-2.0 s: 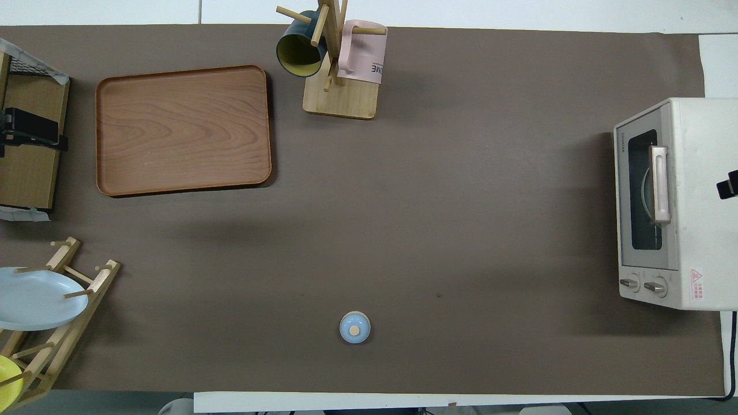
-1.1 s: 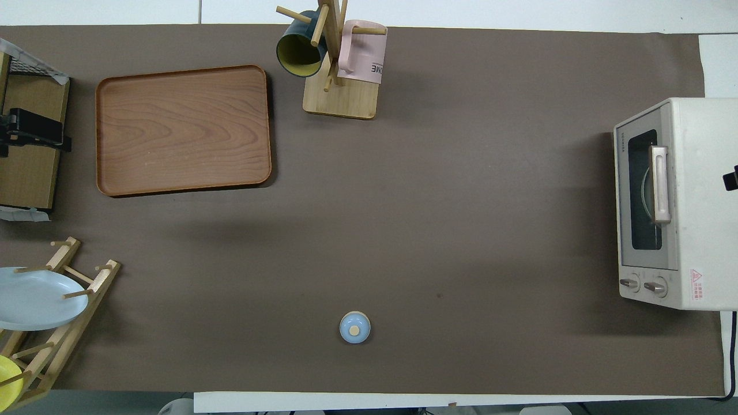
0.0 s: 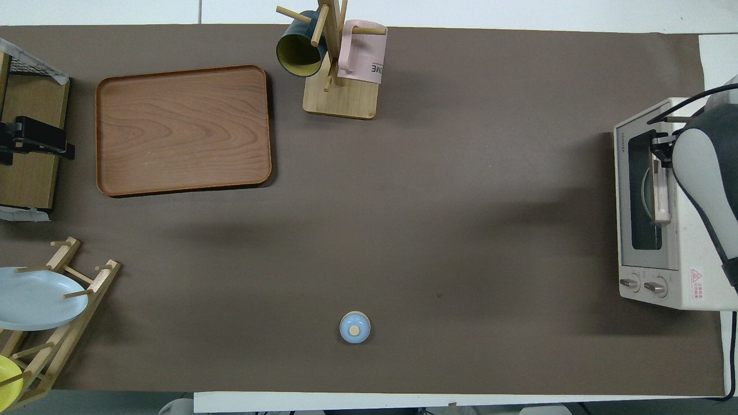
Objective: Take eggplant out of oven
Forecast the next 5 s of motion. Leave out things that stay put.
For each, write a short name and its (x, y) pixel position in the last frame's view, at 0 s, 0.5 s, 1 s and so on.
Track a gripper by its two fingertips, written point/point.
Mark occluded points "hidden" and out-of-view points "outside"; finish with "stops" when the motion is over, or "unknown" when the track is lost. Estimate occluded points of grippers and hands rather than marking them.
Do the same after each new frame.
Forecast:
oven door with glass window: (646, 188) (646, 188) (634, 188) (605, 191) (588, 194) (582, 196) stops
robot's left gripper: (67, 152)/(8, 158) (70, 155)/(11, 161) (70, 156)/(12, 162) (70, 156)/(12, 162) (66, 157)/(7, 163) (53, 158)/outside (61, 162)/(3, 170) stops
robot's right gripper: (667, 165)/(667, 165) (662, 174)/(661, 174) (633, 176)/(632, 176) (571, 176)/(571, 176) (544, 176)/(543, 176) (527, 177)/(524, 177) (548, 177)/(526, 176) (596, 183)/(566, 180) (607, 187)/(579, 186) (598, 188)/(595, 188) (537, 183)/(535, 183)

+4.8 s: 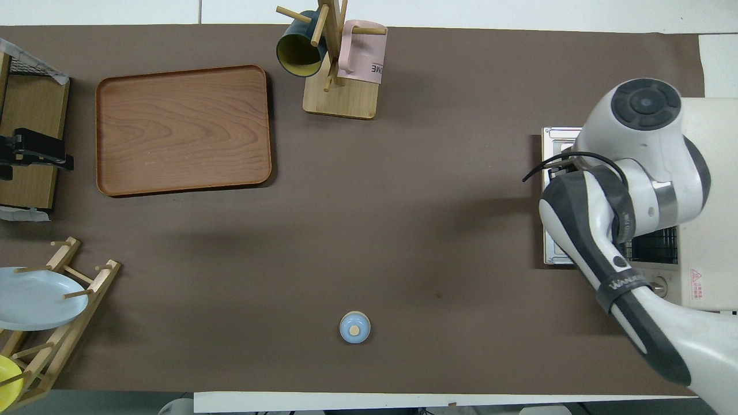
pale green plate: hidden (496, 186) (379, 203) (362, 208) (355, 210) stops
dark purple eggplant: hidden (513, 181) (398, 204) (379, 210) (371, 212) (371, 212) (371, 212) (371, 212) (307, 184) (199, 141) (180, 129)
robot's left gripper: (65, 163)/(7, 172) (52, 165)/outside (38, 169)/outside (37, 183)/outside (161, 190)/(111, 197) (338, 209)/(295, 214) (373, 207)/(334, 215) (372, 209)/(356, 213) (343, 198)/(330, 203) (208, 140)/(194, 144) (181, 127)/(163, 130)
robot's right gripper: (578, 184)/(576, 185) (459, 184)/(458, 184) (335, 202)/(334, 202) (315, 203)/(305, 202) (387, 153)/(373, 151) (496, 181)/(495, 181) (529, 192)/(528, 192) (530, 195)/(530, 195) (537, 194)/(537, 194) (543, 193)/(542, 193) (586, 185)/(583, 185)

